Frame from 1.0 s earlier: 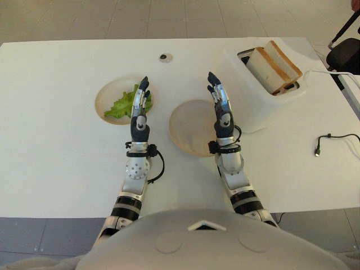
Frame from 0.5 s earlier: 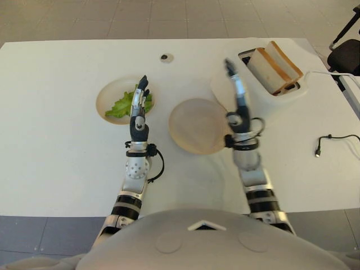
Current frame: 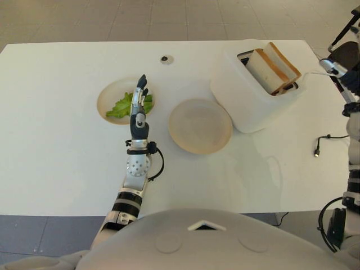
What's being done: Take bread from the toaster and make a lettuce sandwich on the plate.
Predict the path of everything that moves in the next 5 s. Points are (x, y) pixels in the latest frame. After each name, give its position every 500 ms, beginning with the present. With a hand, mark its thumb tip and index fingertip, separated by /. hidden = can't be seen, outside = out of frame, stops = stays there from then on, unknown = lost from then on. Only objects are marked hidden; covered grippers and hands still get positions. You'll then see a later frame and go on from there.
white bread slice: (280, 65) (280, 65) (289, 49) (208, 109) (192, 139) stops
white bread slice: (268, 72) (266, 73) (271, 75) (272, 75) (272, 75) (269, 75) (272, 75) (272, 75) (272, 73) (272, 65) (272, 57)
green lettuce leaf: (129, 104) (129, 104) (129, 104) (129, 104) (129, 104) (125, 102) (146, 95) (194, 137) (197, 145) stops
grey-brown round plate: (200, 127) (200, 127) (200, 127) (200, 127) (192, 140) stops
left robot hand: (139, 124)/(144, 75) (140, 124)/(143, 74) (142, 125)/(145, 74) (137, 107)/(120, 70) (141, 110)/(120, 83) (127, 110)/(122, 99) (144, 98)/(140, 90) (193, 140)/(193, 125) (196, 143)/(196, 115) (186, 136)/(182, 105) (192, 147)/(193, 117)
right robot hand: (321, 62)/(352, 28) (284, 86)/(301, 55) (305, 53)/(317, 40) (229, 100)/(234, 88) (205, 128)/(207, 117) (224, 119)/(220, 83) (230, 113)/(228, 70) (298, 84)/(317, 31) (279, 86)/(296, 59) (279, 70)/(291, 55) (282, 59)/(295, 47)

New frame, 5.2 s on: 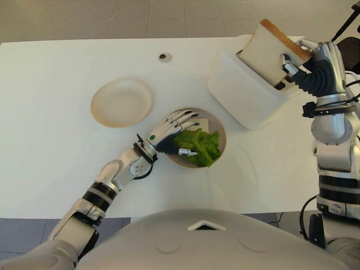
white bread slice: (191, 137) (191, 136) (193, 138) (197, 141) (198, 145) (197, 149) (195, 148) (190, 142) (187, 115) (184, 98) (184, 98)
white bread slice: (273, 53) (267, 56) (264, 57) (241, 71) (211, 107) (196, 137) (191, 135) (183, 124) (182, 98) (182, 81) (182, 81)
green lettuce leaf: (197, 146) (199, 145) (198, 137) (198, 135) (195, 138) (192, 144) (190, 144) (187, 136) (185, 110) (184, 93) (184, 93)
grey-brown round plate: (193, 138) (192, 137) (192, 137) (195, 139) (197, 143) (197, 147) (194, 146) (190, 140) (187, 113) (184, 94) (184, 94)
left robot hand: (197, 154)/(199, 124) (190, 144)/(194, 133) (191, 137)/(194, 118) (192, 136)/(194, 108) (189, 142)/(192, 102) (187, 169)/(199, 125) (192, 188)/(207, 163) (183, 187)/(190, 184) (174, 159)/(178, 154) (175, 141)/(186, 118) (163, 132)/(171, 98)
right robot hand: (284, 56)/(297, 43) (278, 59)/(290, 46) (274, 60)/(285, 48) (257, 71)/(268, 56) (228, 101)/(234, 89) (218, 116)/(217, 103) (224, 131)/(219, 115) (209, 189)/(206, 184) (194, 169)/(190, 164) (191, 146)/(191, 139) (216, 134)/(208, 108)

